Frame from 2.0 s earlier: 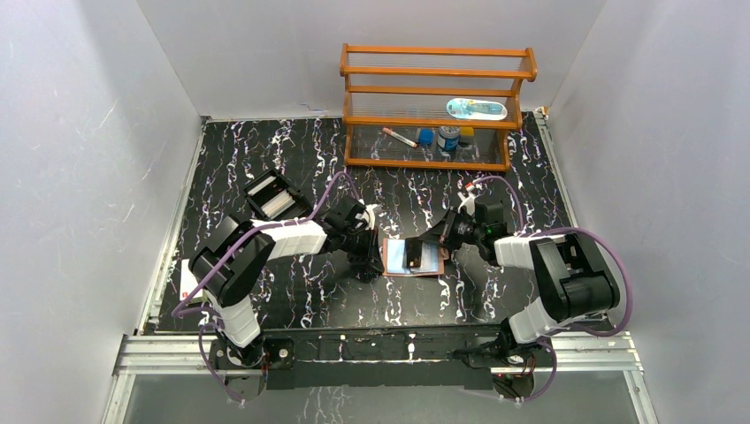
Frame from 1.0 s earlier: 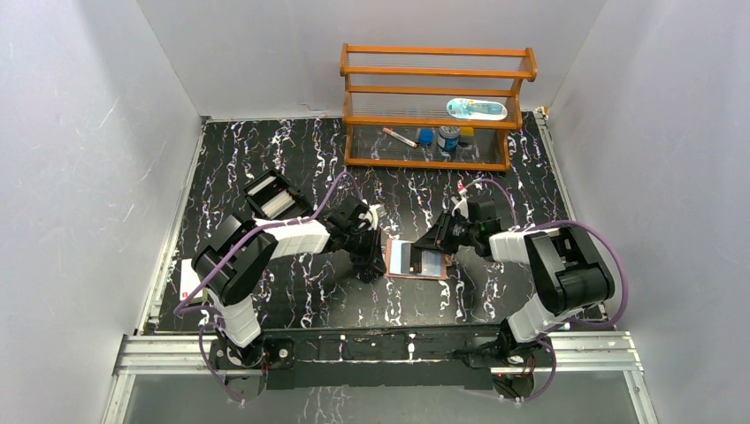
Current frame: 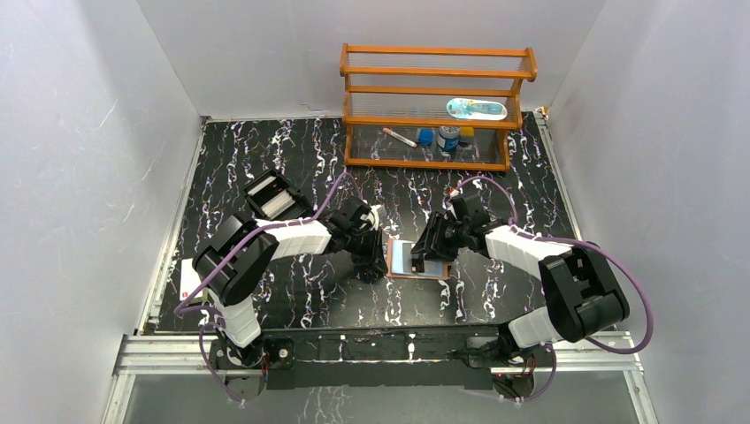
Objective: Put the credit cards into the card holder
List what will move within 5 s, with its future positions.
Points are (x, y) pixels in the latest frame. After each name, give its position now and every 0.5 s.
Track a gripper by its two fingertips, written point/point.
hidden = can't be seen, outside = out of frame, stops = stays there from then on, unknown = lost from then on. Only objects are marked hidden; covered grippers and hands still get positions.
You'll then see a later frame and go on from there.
black credit card: (417, 259) (413, 259) (409, 259) (407, 259) stops
robot's left gripper: (388, 271)/(388, 271) (388, 272)/(388, 272) (388, 272)/(388, 272) (389, 271)/(389, 271) (389, 271)/(389, 271) (388, 271)/(388, 271) (388, 272)/(388, 272) (389, 272)/(389, 272) (389, 272)/(389, 272) (376, 263)/(383, 263) (318, 202)/(330, 208)
robot's right gripper: (412, 251)/(426, 257) (401, 253)/(414, 258) (405, 253)/(420, 257) (413, 251)/(430, 255) (417, 246)/(438, 251) (422, 251)/(443, 256) (421, 251)/(442, 256) (412, 251)/(432, 256) (399, 242)/(415, 249) (402, 244)/(419, 250) (406, 244)/(422, 249)

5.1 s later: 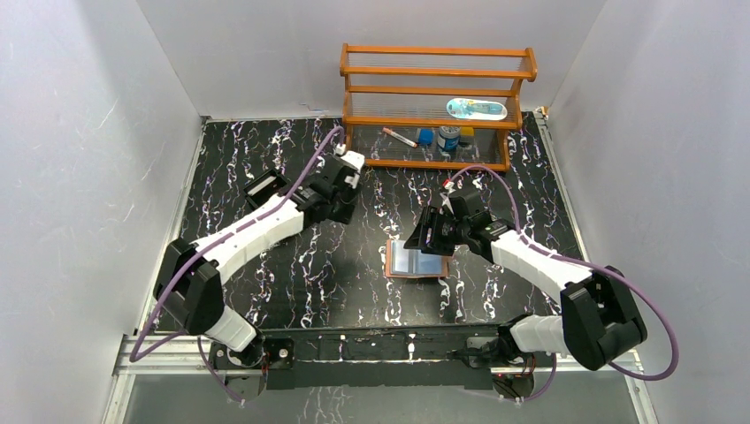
robot's left gripper: (332, 207)/(344, 212) (276, 194)/(291, 205) (272, 195)/(288, 209) (267, 185)/(279, 195) (262, 182)/(273, 191) (261, 178)/(272, 187) (260, 179)/(271, 188) (260, 179)/(270, 188) (258, 179)/(267, 186) (261, 182)/(270, 189) (273, 192)/(283, 200)
robot's right gripper: (406, 245)/(422, 249) (406, 245)/(423, 249) (406, 244)/(423, 248) (397, 236)/(412, 243) (362, 215)/(376, 224) (322, 205)/(333, 214) (296, 198)/(307, 207) (292, 198)/(304, 208) (295, 205)/(308, 215) (300, 206)/(308, 213) (315, 213)/(324, 219)

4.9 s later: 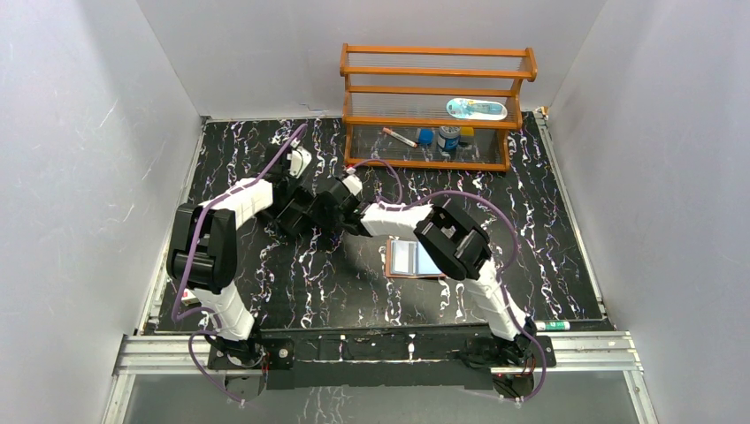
black card tray: (286, 207) (295, 212) (298, 213) (298, 213) (298, 214) (299, 214) (299, 214) (299, 214) (304, 217) (310, 221) (315, 223)
robot's left gripper: (264, 188)/(274, 195) (279, 194)/(286, 200) (284, 195)/(288, 198) (279, 193)/(289, 201) (283, 192)/(289, 198) (274, 182)/(287, 189) (275, 191)/(293, 202) (287, 195)/(288, 197) (290, 195)/(290, 195) (287, 184)/(300, 188) (279, 207)/(300, 202)
robot's right gripper: (306, 210)/(314, 216) (319, 216)/(327, 222) (320, 217)/(328, 223) (320, 217)/(328, 223) (320, 217)/(328, 223) (321, 217)/(329, 224) (321, 217)/(329, 224) (320, 217)/(328, 223) (320, 217)/(328, 223) (329, 223)/(336, 229) (340, 226)/(356, 235)

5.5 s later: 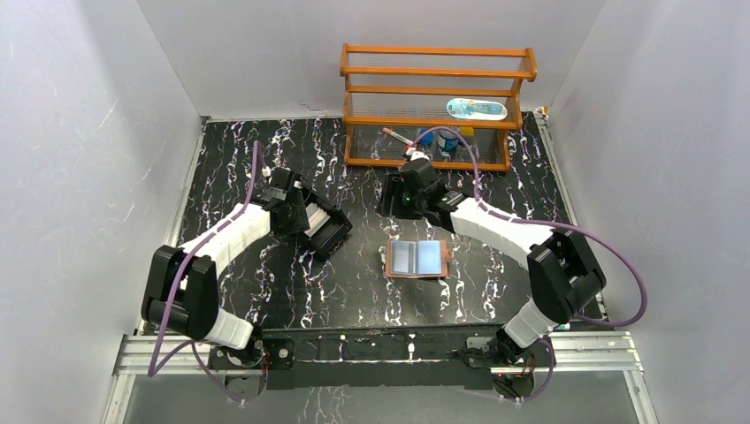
black card tray: (319, 224) (326, 219) (329, 217) (329, 217) (330, 217) (333, 218) stops
robot's left gripper: (291, 231)/(302, 229) (306, 218)/(322, 216) (302, 186)/(320, 192) (307, 198)/(323, 208) (313, 198)/(328, 207) (322, 203)/(326, 205) (324, 195)/(326, 195) (318, 198)/(332, 205) (326, 206)/(331, 209) (330, 200)/(333, 202) (314, 191)/(329, 194)
robot's right gripper: (377, 209)/(397, 211) (380, 214)/(399, 216) (384, 211)/(404, 213) stops

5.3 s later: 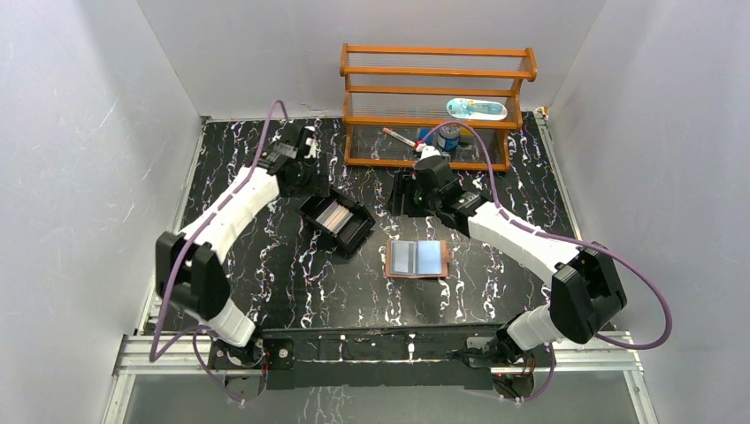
brown card holder with clear sleeves: (417, 259) (417, 259) (411, 260) (396, 265) stops
black card tray: (337, 220) (341, 221) (347, 219) (357, 214) (359, 212) stops
black credit card: (402, 258) (402, 258) (397, 258) (383, 259) stops
robot's left gripper: (303, 195)/(325, 194) (303, 229)/(324, 224) (325, 206)/(328, 206) (352, 186)/(355, 187) (335, 180)/(350, 180) (333, 205)/(344, 206) (344, 205)/(347, 206) stops
robot's right gripper: (387, 206)/(409, 206) (413, 230)/(437, 231) (417, 254)/(440, 255) (396, 269)/(418, 269) (383, 242)/(409, 236) (364, 221)/(380, 199) (361, 218)/(372, 194) (367, 195)/(379, 177) (369, 190)/(382, 175) (371, 195)/(384, 181) (367, 204)/(382, 185)

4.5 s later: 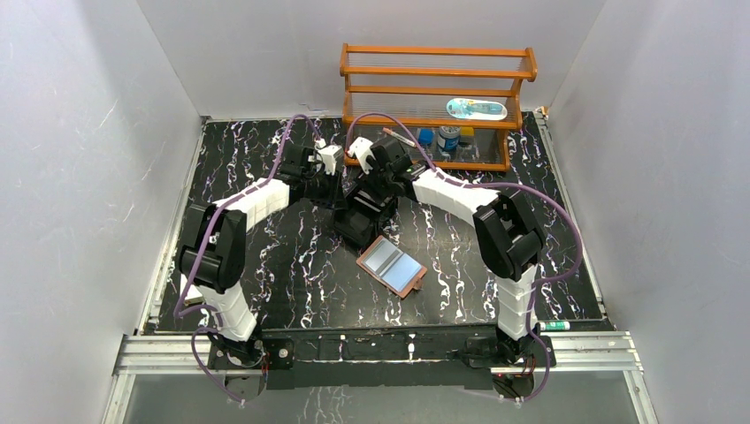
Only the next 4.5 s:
black card tray: (364, 216) (362, 217) (361, 215) (361, 211) (361, 210) (361, 210) (359, 206) (357, 201) stops
black credit card: hidden hidden hidden hidden hidden hidden hidden hidden (380, 189) (398, 236)
robot's left gripper: (345, 204)/(348, 205) (344, 208)/(346, 209) (343, 204)/(345, 205) (344, 201)/(347, 202) (345, 200)/(348, 201) (345, 200)/(348, 201) (343, 199)/(346, 200) (336, 193)/(338, 194) (333, 194)/(337, 194) (324, 183)/(337, 184)
robot's right gripper: (371, 195)/(384, 181) (368, 203)/(382, 185) (363, 199)/(381, 180) (362, 197)/(374, 181) (371, 194)/(377, 185) (371, 192)/(375, 186) (371, 189)/(371, 189) (369, 176)/(369, 176) (369, 172)/(369, 172) (396, 200)/(396, 200)

